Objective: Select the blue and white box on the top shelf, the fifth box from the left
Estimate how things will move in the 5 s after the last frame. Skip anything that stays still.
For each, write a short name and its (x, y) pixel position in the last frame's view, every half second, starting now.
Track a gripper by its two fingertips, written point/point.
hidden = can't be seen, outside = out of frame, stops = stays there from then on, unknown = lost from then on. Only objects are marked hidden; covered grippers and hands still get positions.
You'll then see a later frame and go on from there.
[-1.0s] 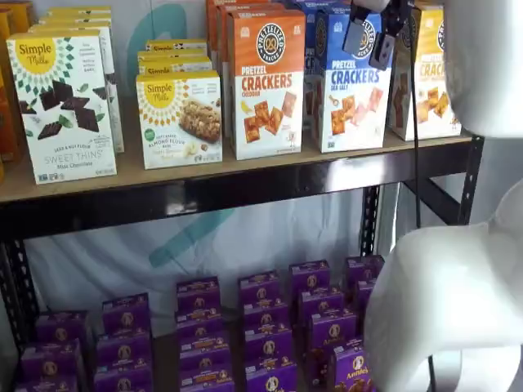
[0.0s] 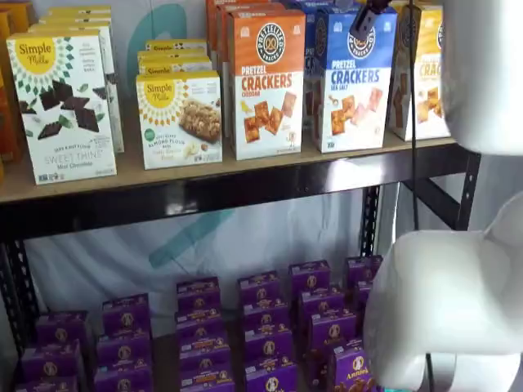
blue and white pretzel crackers box: (352, 79) (352, 79) (352, 79) (352, 79) (354, 79) (354, 79) (354, 79) (354, 79) (357, 80) (361, 81) (366, 82)
robot gripper: (355, 34)/(360, 38) (350, 25)/(354, 29) (349, 23)/(354, 28) (354, 31)/(361, 39) (357, 34)/(365, 42) (356, 37)/(363, 46) (354, 39)/(362, 48) (353, 41)/(360, 50) (356, 40)/(363, 50) (362, 40)/(368, 49) (367, 39)/(373, 48)

